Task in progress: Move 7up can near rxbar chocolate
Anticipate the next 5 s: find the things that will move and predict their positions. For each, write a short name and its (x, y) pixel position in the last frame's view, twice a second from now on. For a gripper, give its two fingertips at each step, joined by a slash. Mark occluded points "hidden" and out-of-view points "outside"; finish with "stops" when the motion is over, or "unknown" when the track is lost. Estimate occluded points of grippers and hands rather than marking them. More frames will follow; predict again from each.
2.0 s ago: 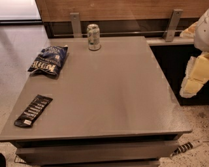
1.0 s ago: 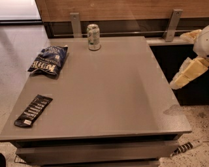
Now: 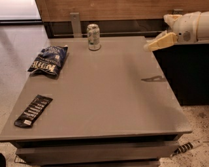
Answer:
robot gripper: (145, 48)/(165, 17) (142, 43)/(162, 16) (139, 38)/(159, 15) (133, 34)/(153, 13) (119, 31)/(140, 13) (105, 31)/(128, 16) (91, 33)/(116, 21) (91, 34)/(115, 22) (89, 39)/(113, 24) (86, 41)/(109, 27) (84, 41)/(103, 29)

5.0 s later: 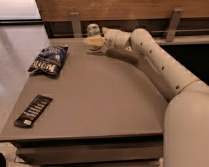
silver and green 7up can: (94, 37) (93, 37) (93, 37) (92, 37) (94, 34) (99, 31) (102, 33) (99, 38) (89, 47) (87, 48) (79, 55)
robot gripper: (84, 41)/(103, 29) (86, 38)/(96, 32) (86, 38)/(95, 32) (85, 38)/(94, 32) (88, 36)/(96, 29) (91, 33)/(100, 26) (94, 35)/(103, 27) (91, 40)/(100, 31) (80, 51)/(89, 39) (78, 53)/(87, 41) (70, 61)/(80, 47)

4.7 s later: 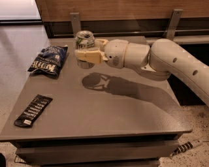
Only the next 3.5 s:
silver and green 7up can: (85, 50) (76, 58) (70, 69) (65, 79) (60, 86) (59, 88) (58, 90) (57, 92)
robot gripper: (76, 54)/(86, 42) (66, 64)/(76, 49) (60, 76)/(70, 59) (56, 87)/(65, 69) (51, 94)/(59, 75) (50, 96)/(58, 77) (49, 98)/(57, 79) (48, 100)/(56, 81)

